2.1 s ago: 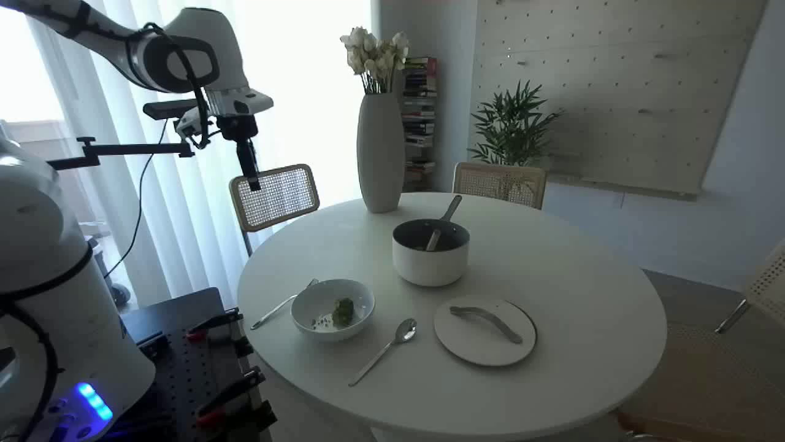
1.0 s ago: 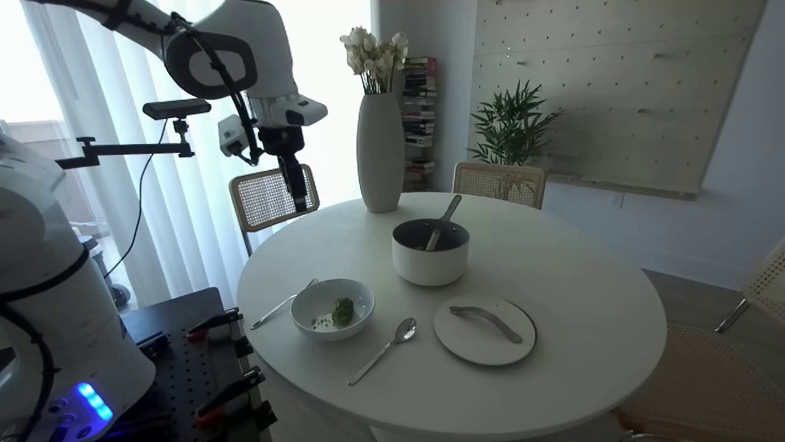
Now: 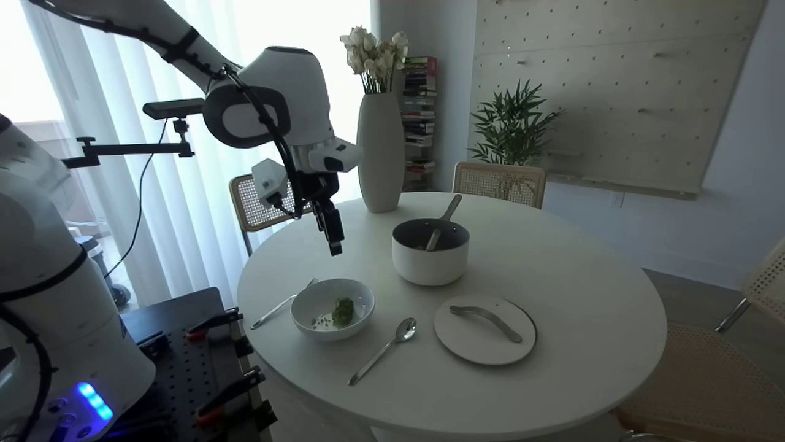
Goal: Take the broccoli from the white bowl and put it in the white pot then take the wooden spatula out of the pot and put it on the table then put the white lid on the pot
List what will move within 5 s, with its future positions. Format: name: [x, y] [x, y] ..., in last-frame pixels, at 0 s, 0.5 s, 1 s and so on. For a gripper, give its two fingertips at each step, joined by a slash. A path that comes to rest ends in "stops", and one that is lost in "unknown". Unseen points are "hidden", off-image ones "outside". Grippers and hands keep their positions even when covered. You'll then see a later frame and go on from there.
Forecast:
green broccoli floret: [343, 312] [343, 312] [343, 312] [343, 312] [344, 312] [344, 312] [345, 312] [351, 308] [355, 303] [360, 287] [365, 254]
gripper: [338, 253]/[325, 231] [342, 277]/[329, 256] [344, 294]/[331, 272] [349, 303]/[335, 282] [349, 309]/[335, 289] [346, 318]/[331, 297] [345, 318]/[337, 306] [348, 309]/[346, 307] [348, 308]/[347, 306] [355, 292]/[354, 291] [361, 257]/[360, 256]

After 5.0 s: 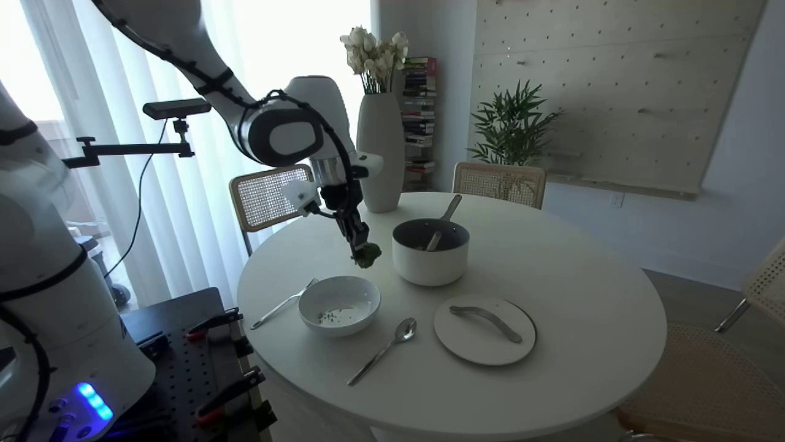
green broccoli floret: [365, 254] [387, 204] [417, 178] [433, 184] [439, 193] [436, 208] [429, 225] hidden hidden hidden hidden
gripper: [361, 257]/[360, 256] [382, 205]/[381, 204] [414, 180]/[412, 179] [430, 186]/[428, 186] [437, 195]/[436, 194] [433, 208]/[431, 207] [432, 212]/[427, 208] [441, 209]/[424, 197] [440, 204]/[418, 191] [443, 211]/[418, 198] [450, 220]/[421, 205]

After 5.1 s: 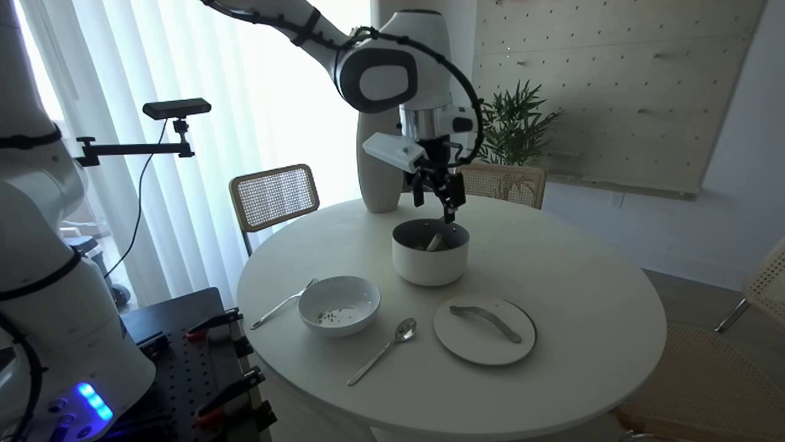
gripper: [450, 221]/[421, 206] [458, 221]/[427, 204] [447, 234]/[417, 210] [427, 257]/[399, 227] [441, 226]/[415, 199] [457, 229]/[433, 202] [457, 237]/[434, 210] [428, 270]/[409, 236] [417, 275]/[399, 238] [419, 269]/[400, 232] [422, 261]/[402, 226]

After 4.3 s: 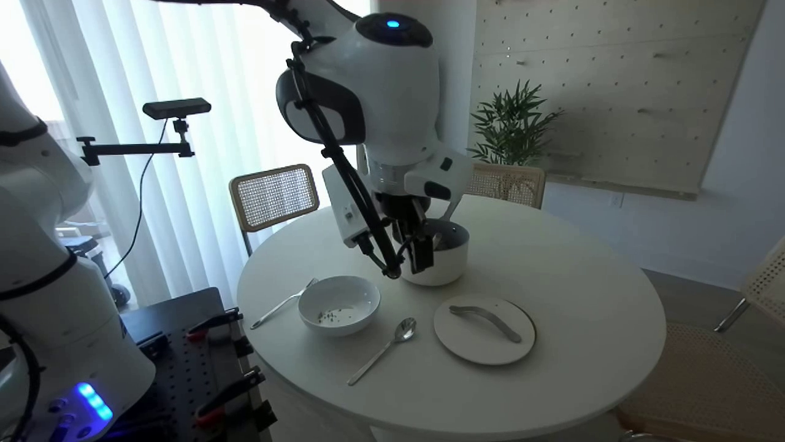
gripper: [418, 271]/[399, 234] [420, 265]/[400, 229] [426, 253]/[404, 220] [434, 250]/[411, 219] [443, 248]/[419, 219] [445, 251]/[421, 222] [449, 251]/[429, 228] [446, 242]/[439, 235] [448, 242]/[443, 236] [456, 250]/[436, 228] [453, 253]/[428, 225]

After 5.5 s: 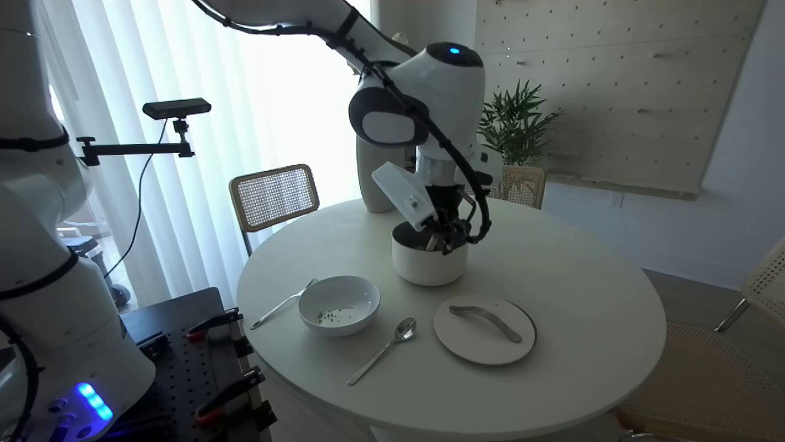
wooden spatula: [432, 247] [431, 247] [429, 245] [430, 240] [432, 230] [431, 220] [426, 215] [422, 216] [420, 236] [420, 248] [420, 248]
gripper: [448, 253]/[428, 232] [436, 247]/[429, 239] [431, 241]/[425, 234] [433, 234]/[426, 229] [437, 213]/[430, 209] [432, 188]/[426, 185] [432, 180]/[427, 178] [435, 177]/[430, 175] [435, 173]/[429, 171] [432, 181]/[419, 177] [427, 195]/[399, 190]

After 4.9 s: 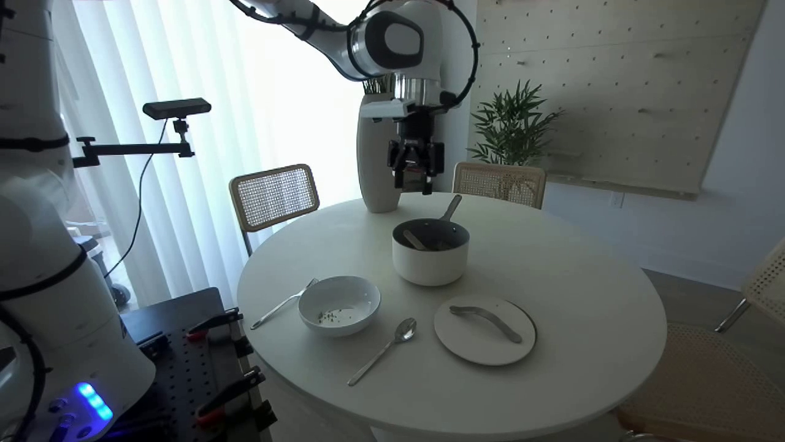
gripper: [427, 194]/[401, 188] [425, 199]/[390, 196] [429, 208]/[391, 206] [433, 216]/[393, 216] [429, 228]/[389, 226] [426, 234]/[385, 231] [422, 239]/[388, 237] [415, 241]/[393, 240] [406, 240]/[399, 239] [406, 238]/[399, 237] [399, 222]/[393, 221]

